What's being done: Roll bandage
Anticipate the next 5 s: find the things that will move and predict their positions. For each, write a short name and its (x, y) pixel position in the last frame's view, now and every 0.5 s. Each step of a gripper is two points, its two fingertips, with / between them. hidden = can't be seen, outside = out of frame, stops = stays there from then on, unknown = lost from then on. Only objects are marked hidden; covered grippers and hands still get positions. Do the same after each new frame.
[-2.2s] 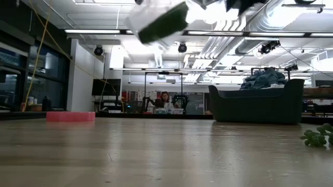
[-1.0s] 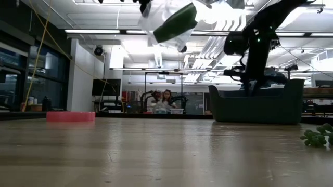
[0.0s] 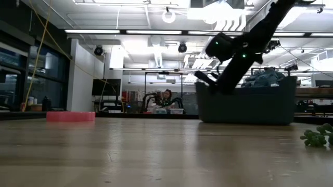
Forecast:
green bandage roll: hidden hidden hidden (199, 21) (225, 44) hidden hidden hidden hidden hidden hidden
clear plastic bag: hidden hidden hidden (193, 17) (218, 38) hidden hidden hidden hidden hidden hidden
dark green plastic bin: (246, 103) (225, 102) (203, 101) stops
robot's left gripper: outside outside outside outside (212, 14)/(212, 14) (199, 42)/(199, 42) (191, 6)/outside outside (104, 24)/(104, 24) (105, 41)/(105, 41) (106, 49)/(106, 49)
robot's right gripper: (209, 111)/(209, 111) (165, 92)/(165, 92) (173, 63)/(173, 63) (232, 20)/(232, 20) (251, 17)/(251, 17) (262, 18)/(262, 18) (262, 17)/(262, 17) (256, 11)/(256, 11) (251, 0)/(251, 0) outside outside

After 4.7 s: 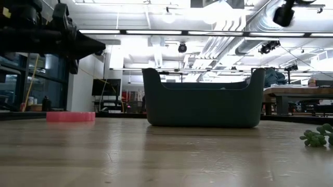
dark green plastic bin: (203, 101) (200, 101) (197, 101) (193, 101) stops
robot's left gripper: (106, 47)/(106, 47) (106, 50)/(106, 50) (106, 50)/(106, 50) (106, 53)/(106, 53) (106, 58)/(106, 58) (105, 59)/(105, 59) (89, 55)/(89, 55) stops
robot's right gripper: outside (252, 8)/(252, 8) (263, 35)/(263, 35) (264, 69)/(264, 69) (264, 49)/(264, 49) stops

